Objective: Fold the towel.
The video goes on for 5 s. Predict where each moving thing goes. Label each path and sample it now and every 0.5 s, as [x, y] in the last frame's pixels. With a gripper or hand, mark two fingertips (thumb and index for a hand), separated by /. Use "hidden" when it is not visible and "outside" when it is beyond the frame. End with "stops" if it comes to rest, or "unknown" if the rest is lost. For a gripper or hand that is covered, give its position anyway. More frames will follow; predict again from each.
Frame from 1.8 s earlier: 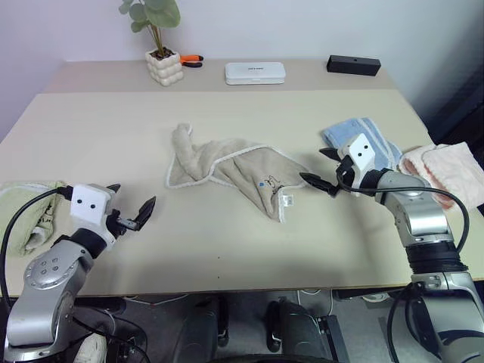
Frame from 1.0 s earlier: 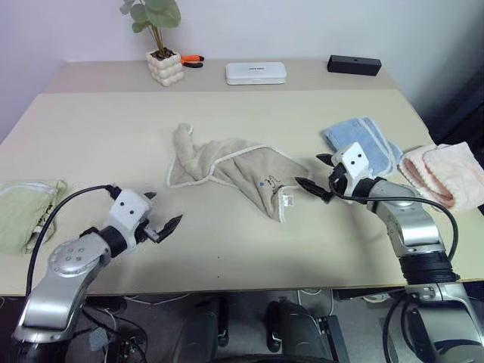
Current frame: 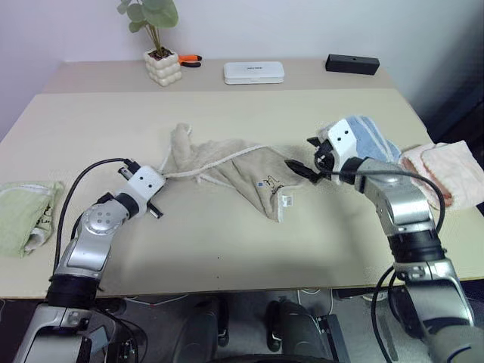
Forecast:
beige towel: [232, 167] [216, 121] [201, 75] [197, 95] [204, 160] [205, 171] [205, 169] [206, 167] [209, 167] [224, 168] [232, 168]
left gripper: [163, 177]/[166, 178] [114, 110]/[118, 112] [65, 43]/[70, 45] [64, 83]/[69, 86] [87, 168]/[93, 170] [102, 160]/[106, 162] [97, 149]/[113, 152] [128, 158]/[152, 169] [205, 183]/[224, 203] [203, 184]/[223, 204] [201, 185]/[221, 204]
right gripper: [306, 140]/[284, 160] [316, 86]/[302, 100] [327, 33]/[320, 40] [324, 66]/[321, 70] [310, 139]/[306, 144] [302, 147]/[298, 152] [315, 139]/[306, 149] [324, 154]/[306, 164] [305, 193]/[288, 192] [320, 174]/[312, 175] [312, 163]/[309, 166]
hand on the right: outside outside outside [455, 123]/[450, 117] [435, 112]/[427, 110] [421, 107]/[413, 105] [416, 104]/[409, 102] stops

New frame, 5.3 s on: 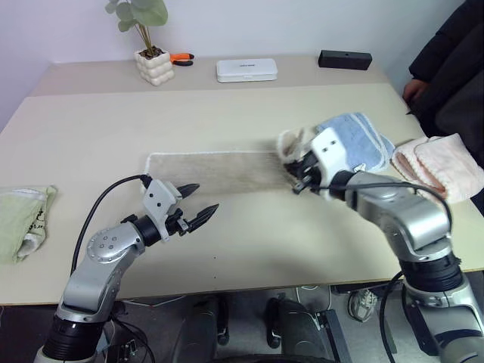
beige towel: [231, 169] [218, 169] [217, 170] [216, 171] [216, 171] [218, 171] [222, 170] [218, 170] [210, 170] [207, 171] [206, 174]
left gripper: [200, 185]/[219, 203] [198, 186]/[218, 205] [180, 187]/[202, 202] [157, 187]/[182, 198] [137, 205]/[163, 201] [137, 207]/[159, 197] [156, 184]/[164, 180] [180, 177]/[184, 177] [210, 173]/[213, 174] [210, 167]/[213, 168] [167, 153]/[170, 154]
right gripper: [287, 163]/[284, 166] [252, 178]/[249, 180] [253, 172]/[249, 177] [257, 165]/[253, 169] [262, 133]/[253, 146] [254, 123]/[239, 148] [245, 135]/[229, 168] [244, 140]/[228, 174] [247, 143]/[231, 176] [255, 147]/[242, 173] [252, 150]/[249, 152]
hand on the right: [411, 102]/[404, 99] [417, 100]/[411, 99] [418, 100]/[411, 100] [423, 102]/[416, 101] [450, 119]/[445, 116] [469, 135]/[464, 130] [460, 130]/[450, 128] [446, 120]/[438, 119] [447, 114]/[438, 113] [457, 116]/[449, 116] [450, 119]/[441, 119]

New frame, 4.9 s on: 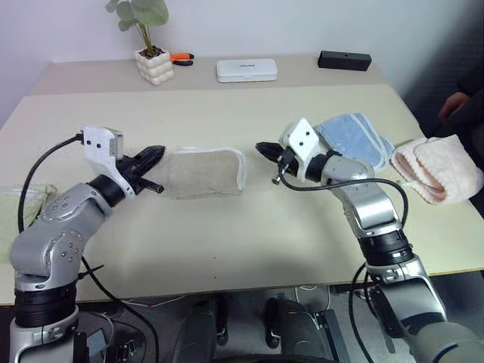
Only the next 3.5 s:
beige towel: [206, 173] [206, 175] [205, 175] [204, 175] [248, 145] [333, 116] [365, 139] [368, 138]
pink towel: [438, 169] [438, 169] [435, 168] [432, 167] [443, 154] [458, 139] hidden hidden
left gripper: [163, 146]/[166, 147] [186, 180]/[189, 181] [179, 184]/[181, 186] [172, 189]/[174, 191] [175, 190]/[178, 192] [193, 187]/[196, 189] [202, 183]/[204, 185] [191, 176]/[193, 178]
right gripper: [257, 143]/[255, 146] [229, 176]/[227, 178] [226, 176]/[224, 178] [222, 176]/[221, 178] [266, 144]/[264, 147] [346, 123]/[343, 126] [378, 144]/[367, 146] [397, 108]/[368, 108]
hand on the left: outside outside outside [451, 154]/[429, 160] [459, 150]/[440, 155] outside outside outside
hand on the right: [449, 119]/[440, 119] [451, 119]/[443, 120] [460, 115]/[452, 117] [468, 110]/[461, 114] [475, 105]/[469, 112] outside outside outside

